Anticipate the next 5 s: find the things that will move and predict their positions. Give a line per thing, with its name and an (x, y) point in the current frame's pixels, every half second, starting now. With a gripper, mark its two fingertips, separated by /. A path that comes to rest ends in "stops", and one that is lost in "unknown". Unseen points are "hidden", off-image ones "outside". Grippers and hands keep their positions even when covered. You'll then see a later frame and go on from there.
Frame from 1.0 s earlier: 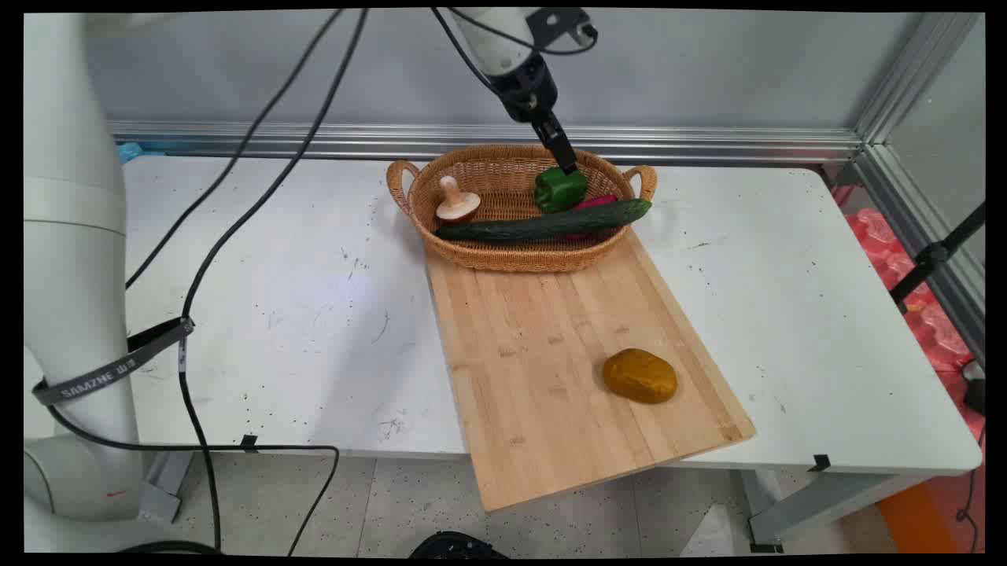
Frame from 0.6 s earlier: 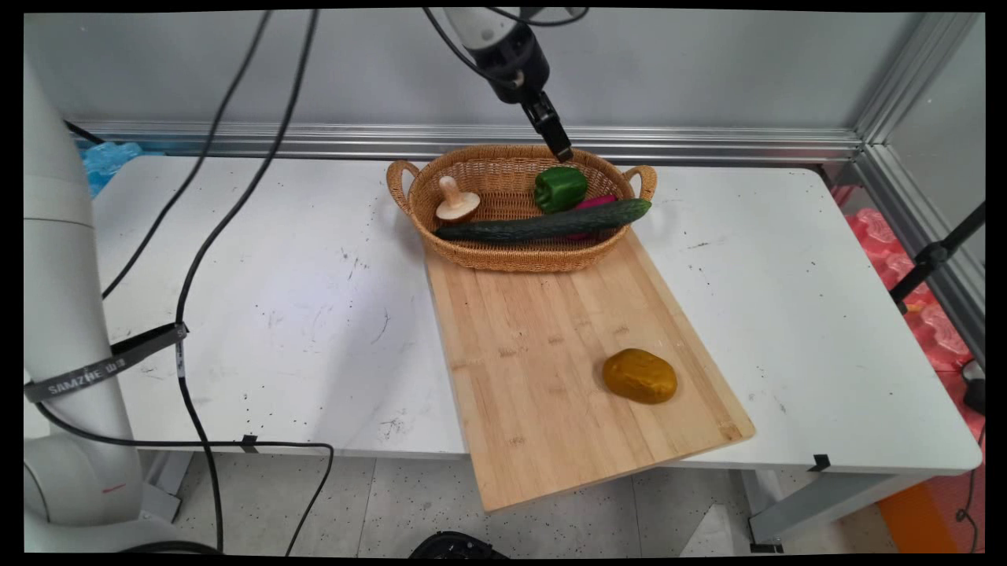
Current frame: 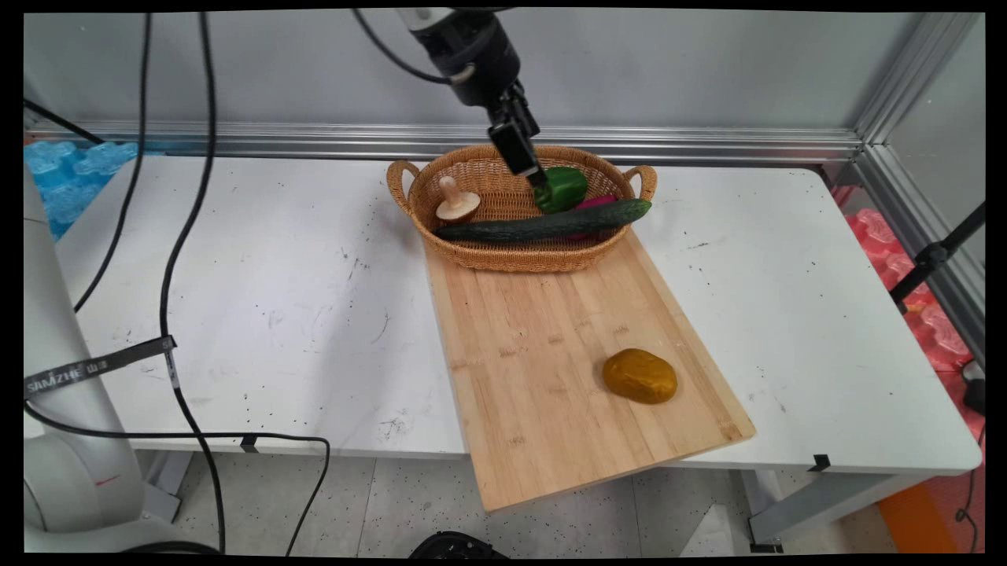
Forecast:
yellow-brown potato: (639, 376) (639, 376) (639, 376) (639, 376) (639, 376) (639, 376) (639, 376) (643, 370) (642, 334) (611, 256) (580, 177)
robot gripper: (540, 184)/(537, 140) (519, 207)/(527, 153) (538, 242)/(549, 182) (584, 289)/(594, 228) (615, 345)/(624, 283) (630, 385)/(639, 321) (639, 400)/(648, 343) (645, 394)/(652, 347) (646, 357)/(649, 313) (620, 275)/(616, 239) (594, 193)/(583, 164)

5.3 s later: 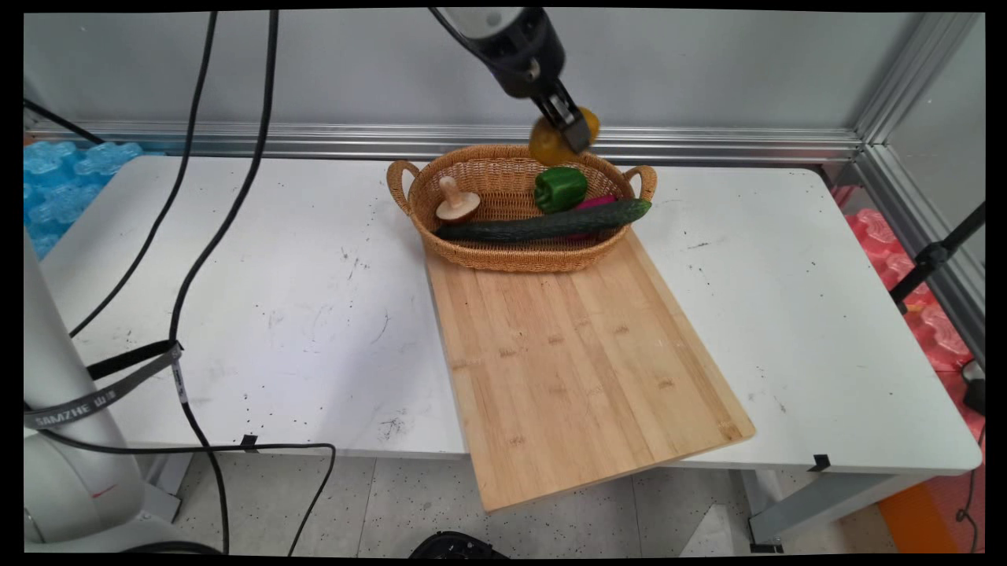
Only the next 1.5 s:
yellow-brown potato: (563, 135) (534, 128) (514, 136) (508, 162)
robot gripper: (581, 149)/(565, 124) (552, 140)/(533, 118) (532, 144)/(512, 126) (524, 170)/(507, 152)

